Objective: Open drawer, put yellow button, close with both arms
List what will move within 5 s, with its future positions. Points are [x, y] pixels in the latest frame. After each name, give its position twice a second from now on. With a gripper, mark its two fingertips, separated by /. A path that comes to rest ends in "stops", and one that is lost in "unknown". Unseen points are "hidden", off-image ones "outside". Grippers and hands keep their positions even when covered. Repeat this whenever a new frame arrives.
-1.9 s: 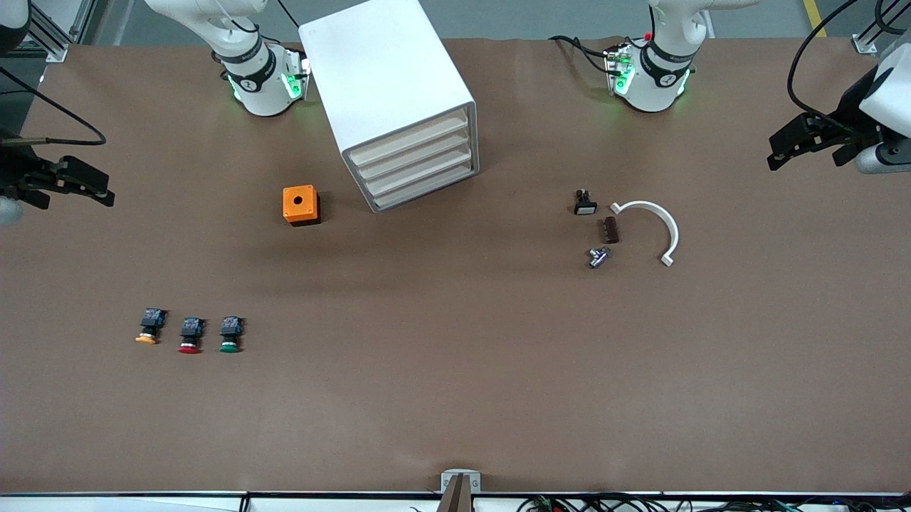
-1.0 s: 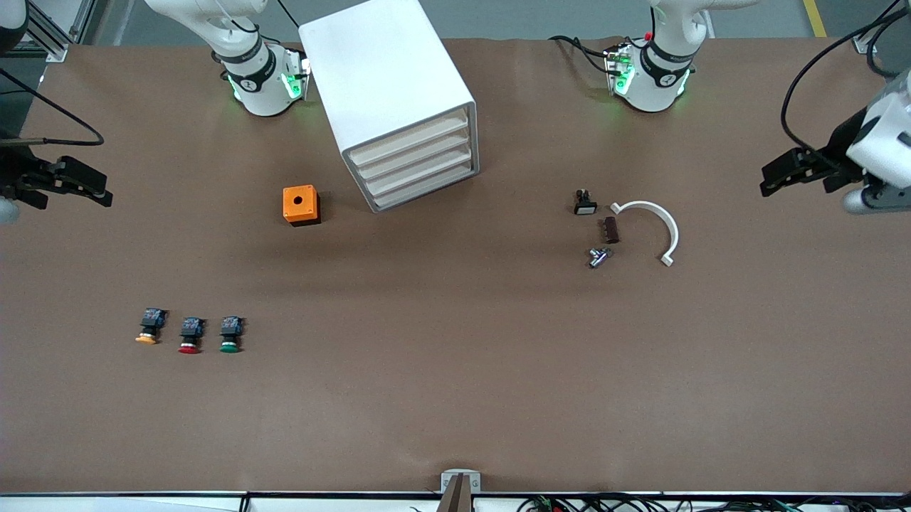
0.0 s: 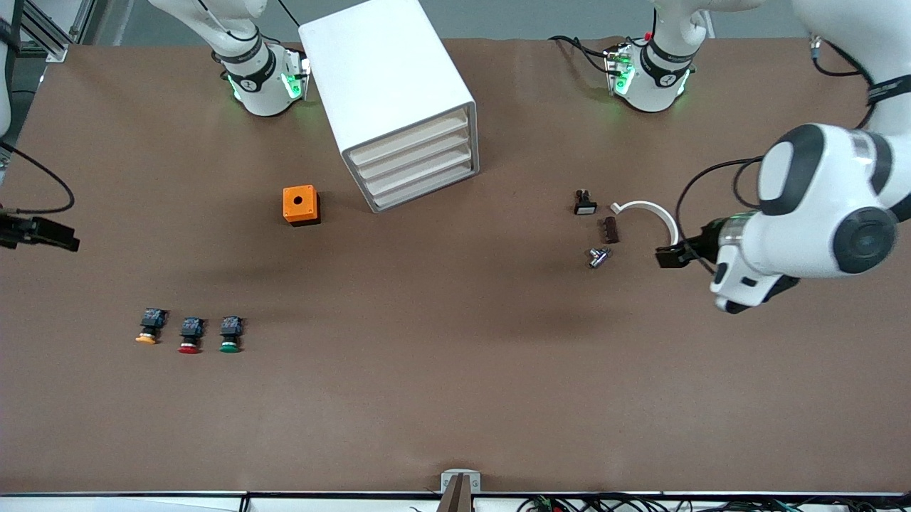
yellow push button: [151, 326] [151, 326] [151, 326] [151, 326] [151, 326] [151, 326] [151, 326] [151, 326] [149, 332] [148, 310] [206, 250]
white drawer: [384, 78] [384, 78] [384, 78] [384, 78] [384, 78] [384, 78] [384, 78] [384, 78] [402, 118] [416, 147] [419, 152]
robot's left gripper: [663, 252]/[704, 233] [585, 248]/[612, 213] [542, 234]/[549, 193] [502, 218]/[499, 181] [467, 191]/[460, 159] [441, 165]/[433, 142] [429, 150]/[423, 131] [422, 135]/[420, 131] [436, 164]/[434, 159] [455, 200]/[454, 194] [471, 231]/[466, 204]
robot's right gripper: [19, 243]/[75, 245] [42, 299]/[93, 297] [75, 320]/[121, 317] [93, 334]/[137, 331] [109, 335]/[150, 333] [120, 320]/[159, 320] [126, 316]/[164, 319] [144, 318]/[164, 319] [145, 323]/[161, 324] [146, 300]/[164, 303] [209, 231]/[227, 241]

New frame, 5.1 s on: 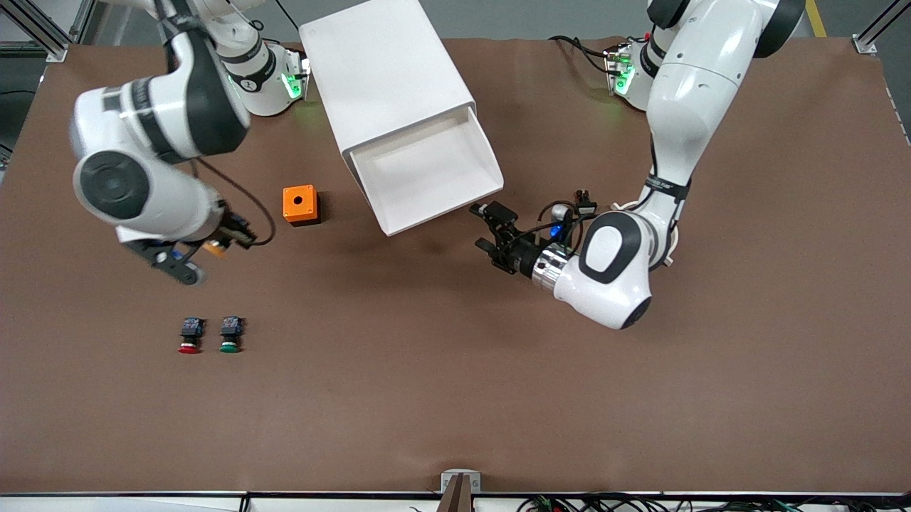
yellow push button: [219, 238] [344, 190] [418, 188] [423, 191] [428, 193] [431, 195] [431, 194] [417, 170] [407, 143] [406, 137] [403, 137]
white drawer: [419, 152] [419, 152] [419, 152] [419, 152] [419, 152] [419, 152] [418, 151] [404, 123] [392, 95] [387, 84] [384, 78]
robot's left gripper: [477, 239]/[471, 208] [550, 290]/[541, 252] [600, 299]/[598, 253] [605, 293]/[622, 250] [585, 276]/[618, 245] [510, 251]/[549, 234] [466, 216]/[506, 206] [441, 188]/[480, 177] [429, 156]/[466, 144] [435, 165]/[472, 150] [517, 243]/[554, 217]
robot's right gripper: [230, 219]/[248, 231] [364, 168]/[376, 184] [434, 178]/[443, 194] [435, 179]/[445, 201] [390, 158]/[411, 200] [237, 157]/[279, 187] [102, 203]/[151, 216] [76, 224]/[127, 232] [68, 232]/[122, 239] [71, 234]/[126, 241] [75, 234]/[130, 240]

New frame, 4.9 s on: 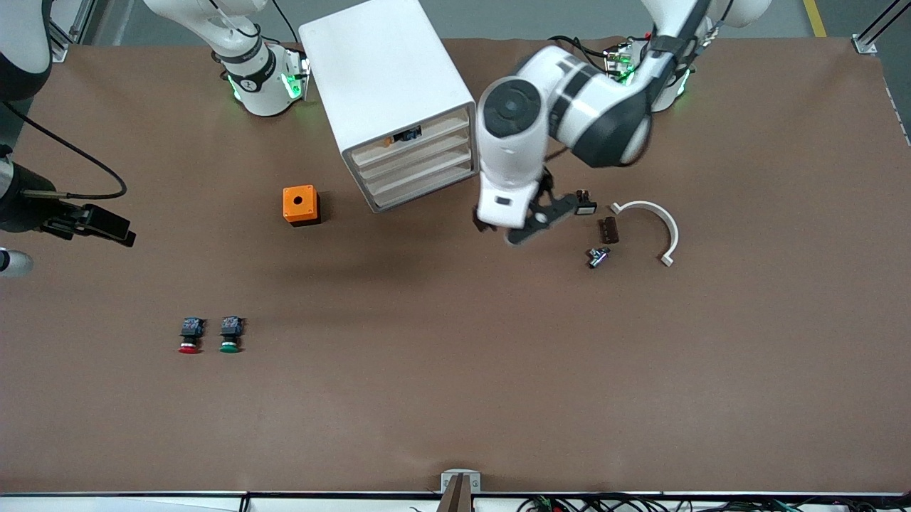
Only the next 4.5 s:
robot's left gripper: [493, 226]/[531, 202] [596, 278]/[637, 252] [681, 251]/[732, 233] [751, 188]/[811, 178] [772, 166]/[832, 160] [777, 156]/[838, 151] [778, 154]/[840, 151] [789, 144]/[851, 140] [779, 150]/[841, 147] [766, 152]/[828, 151]
robot's right gripper: [75, 234]/[130, 240] [75, 234]/[130, 240] [73, 236]/[128, 242] [76, 247]/[131, 252] [56, 234]/[113, 235] [54, 220]/[111, 219] stops

